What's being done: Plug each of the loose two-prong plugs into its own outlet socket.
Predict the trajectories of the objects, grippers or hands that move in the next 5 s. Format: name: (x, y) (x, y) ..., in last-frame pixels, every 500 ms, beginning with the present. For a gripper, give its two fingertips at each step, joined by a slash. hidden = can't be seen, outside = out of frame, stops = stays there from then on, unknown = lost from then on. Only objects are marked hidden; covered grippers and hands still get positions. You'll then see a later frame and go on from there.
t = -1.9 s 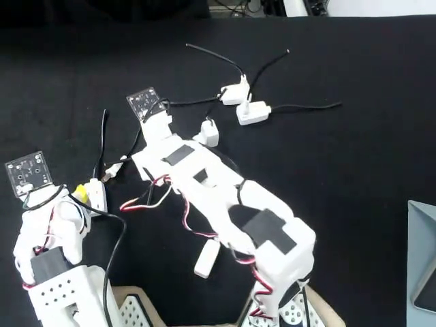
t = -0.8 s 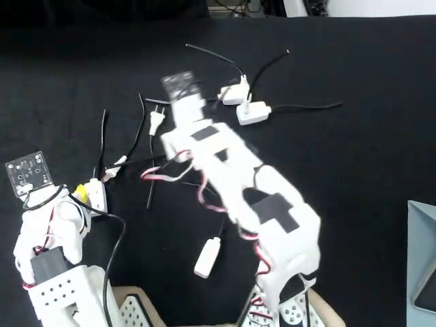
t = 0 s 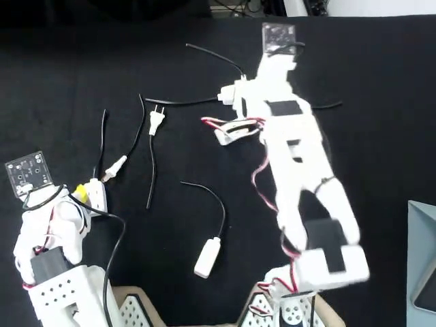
white outlet socket with black cord: (233, 133) (235, 135) (238, 137) stops
white two-prong plug with black cord: (156, 121) hidden hidden hidden hidden hidden (153, 137) (153, 137) hidden hidden hidden
right gripper: (269, 121)/(283, 119) (236, 128)/(250, 125) (203, 136)/(217, 131) (170, 144)/(183, 137) (164, 155)/(178, 148) (165, 157)/(177, 150) (197, 171)/(211, 161) (171, 147)/(187, 140) (169, 146)/(183, 139) (168, 146)/(180, 139) (169, 143)/(179, 137)

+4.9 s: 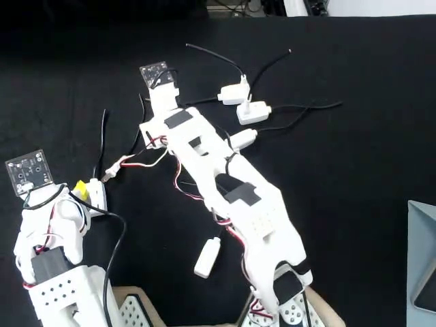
white two-prong plug with black cord: hidden hidden (196, 176) (201, 178) (209, 175) (213, 171) stops
right gripper: (166, 145)/(177, 139) (181, 142)/(187, 137) (203, 166)/(202, 159) (217, 170)/(212, 163) (224, 169)/(221, 158) (227, 171)/(225, 154) (236, 165)/(244, 152) (238, 159)/(254, 155) (232, 157)/(250, 158) (226, 160)/(243, 161) (219, 163)/(236, 164)

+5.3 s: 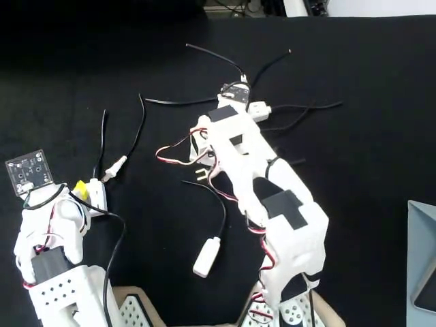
white two-prong plug with black cord: (212, 172) (209, 173) (204, 172) (198, 171) (213, 170) (217, 173) (217, 175) (216, 175) (216, 173) (216, 170) (217, 166)
right gripper: (215, 165)/(232, 166) (211, 163)/(222, 165) (204, 161)/(214, 162) (198, 159)/(206, 160) (209, 163)/(218, 162) (213, 165)/(222, 165) (214, 167)/(223, 167) (212, 169)/(222, 169) (212, 168)/(222, 168) (212, 164)/(222, 165) (212, 161)/(222, 161)

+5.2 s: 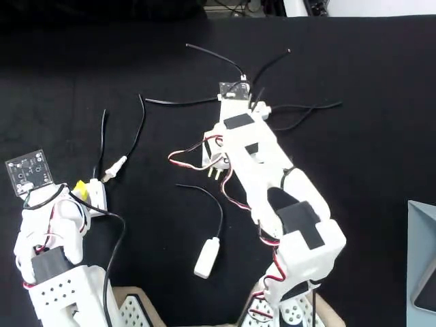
white two-prong plug with black cord: (217, 164) (211, 164) (205, 164) (197, 168) (188, 177) (180, 185) hidden hidden hidden hidden hidden
left gripper: (80, 181)/(72, 187) (80, 181)/(72, 187) (80, 181)/(72, 187) (100, 175)/(86, 179) (132, 164)/(111, 165) (165, 154)/(135, 151) (158, 153)/(126, 151) (142, 155)/(108, 154) (167, 185)/(138, 181) (193, 216)/(168, 208) (218, 246)/(198, 236)
right gripper: (213, 159)/(222, 160) (207, 159)/(216, 159) (201, 158)/(210, 157) (194, 164)/(203, 162) (187, 176)/(196, 171) (181, 187)/(188, 181) (202, 184)/(209, 178) (230, 177)/(238, 173) (259, 178)/(268, 175) (289, 178)/(298, 177) (319, 179)/(328, 179)

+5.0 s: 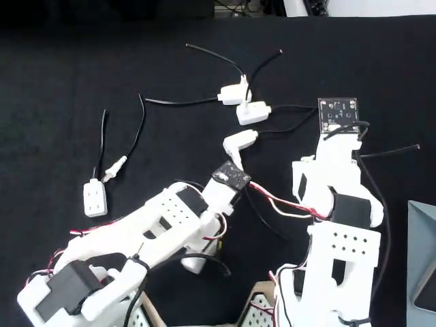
white outlet socket with black cord: (202, 254) hidden hidden hidden hidden hidden hidden (163, 205) (170, 207) (177, 204) (185, 198)
left gripper: (218, 246)/(198, 236) (194, 221)/(178, 212) (169, 195)/(157, 189) (164, 194)/(152, 187) (163, 198)/(151, 190) (162, 203)/(150, 193) (168, 200)/(154, 191) (169, 200)/(157, 192) (166, 207)/(156, 199) (172, 205)/(164, 197) (184, 198)/(176, 189)

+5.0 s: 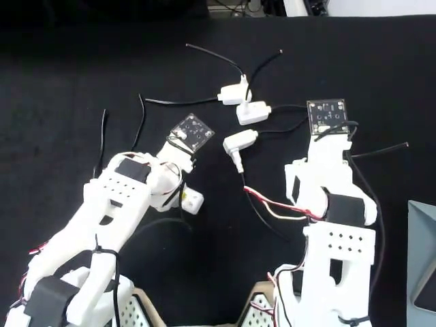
white outlet socket with black cord: (185, 198) (185, 198) (185, 198) hidden hidden hidden (185, 174) stops
left gripper: (184, 198)/(176, 189) (170, 204)/(168, 192) (182, 213)/(183, 185) (185, 199)/(178, 178) (179, 190)/(164, 174) (159, 185)/(136, 176) (140, 183)/(110, 179) (134, 191)/(104, 187) stops
right gripper: (311, 181)/(320, 180) (311, 181)/(320, 180) (305, 183)/(313, 182) (305, 183)/(313, 182) (294, 181)/(303, 180) (269, 177)/(278, 175) (239, 173)/(248, 169) (205, 165)/(213, 159) (192, 170)/(199, 164) stops

